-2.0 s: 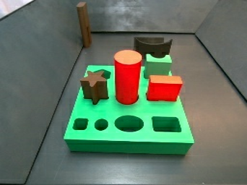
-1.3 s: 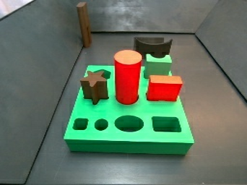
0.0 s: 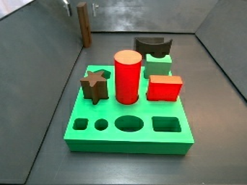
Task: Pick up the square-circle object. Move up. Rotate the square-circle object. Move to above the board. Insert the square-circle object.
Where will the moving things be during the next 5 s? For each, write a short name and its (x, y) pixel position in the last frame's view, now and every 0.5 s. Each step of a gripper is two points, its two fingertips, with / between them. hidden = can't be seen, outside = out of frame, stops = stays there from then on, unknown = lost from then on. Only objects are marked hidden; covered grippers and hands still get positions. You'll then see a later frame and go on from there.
brown two-legged square-circle object: (84, 25) (84, 25) (85, 24) (85, 20) (87, 13) (95, 6) (105, 3) (107, 8) (105, 19) (106, 31) (106, 34)
gripper: (94, 16)/(73, 16) (89, 16)/(79, 16) (89, 16)/(80, 16) (90, 12)/(81, 12) (89, 0)/(79, 1) outside outside outside (112, 6)/(100, 6) (113, 24)/(102, 23) (113, 25)/(102, 25)

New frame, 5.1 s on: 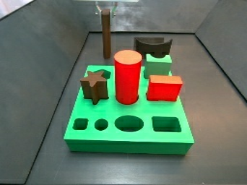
brown two-legged square-circle object: (106, 34) (106, 34) (106, 34) (106, 34) (106, 34) (106, 34) (106, 34) (106, 34) (106, 34) (106, 29) (106, 17)
gripper: (113, 25)/(102, 25) (120, 25)/(95, 24) (120, 7)/(94, 7) (119, 2)/(93, 1) (117, 3)/(95, 0) (114, 4)/outside (109, 5)/outside (105, 5)/outside (105, 19)/(107, 11) (107, 29)/(107, 25) (107, 11)/(108, 8)

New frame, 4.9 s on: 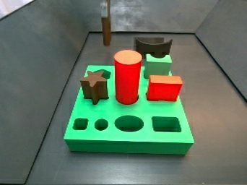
brown two-legged square-circle object: (106, 20) (106, 3) (106, 0) (112, 0) (117, 0) (120, 0) (121, 0) (102, 0) (81, 20) (69, 53) (71, 75)
gripper: (107, 16)/(108, 12) outside outside outside outside outside outside outside (101, 4)/(70, 1) (87, 51)/(60, 51) (81, 72)/(55, 72)

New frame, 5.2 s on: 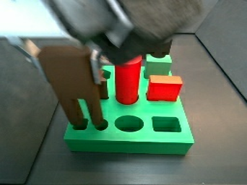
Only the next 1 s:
brown two-legged square-circle object: (73, 82) (75, 85) (76, 88)
gripper: (90, 80)/(65, 79) (92, 81)/(68, 80) (93, 85)/(68, 85)

